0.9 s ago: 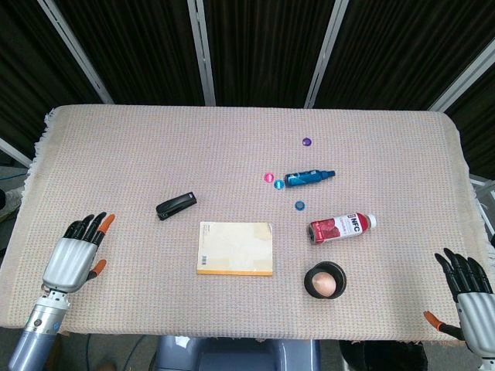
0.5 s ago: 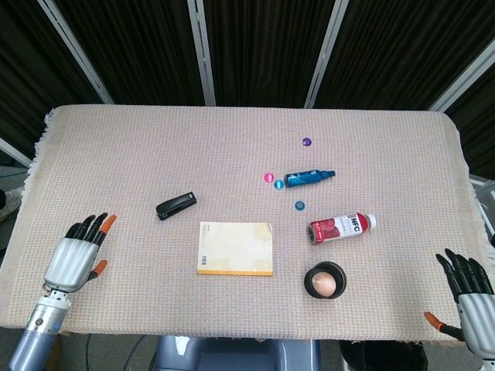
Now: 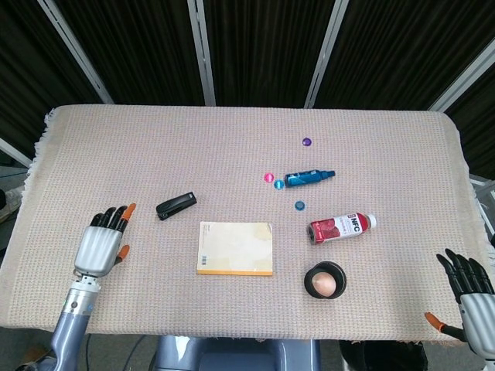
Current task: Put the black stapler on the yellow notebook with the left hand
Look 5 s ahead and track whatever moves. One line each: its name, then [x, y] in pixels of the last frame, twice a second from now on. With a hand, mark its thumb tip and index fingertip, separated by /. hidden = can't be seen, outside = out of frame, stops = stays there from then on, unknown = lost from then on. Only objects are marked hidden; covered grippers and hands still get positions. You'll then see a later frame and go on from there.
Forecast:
black stapler: [176, 206] [176, 206] [176, 206] [176, 206] [179, 205] [192, 211] [233, 232] [245, 252] [223, 246] [228, 251] [229, 251]
left robot hand: [128, 246]/[135, 204] [156, 226]/[161, 187] [169, 218]/[173, 181] [172, 217]/[174, 192] [176, 215]/[175, 193] [188, 222]/[188, 198] [227, 242]/[230, 216] [237, 260]/[244, 234] [216, 255]/[223, 228] [224, 260]/[239, 226] [181, 256]/[194, 215]
right robot hand: [426, 313]/[437, 254] [430, 309]/[443, 249] [433, 308]/[448, 247] [433, 310]/[447, 249] [431, 311]/[443, 250] [429, 310]/[441, 249] [430, 309]/[443, 249] [433, 309]/[448, 250] stops

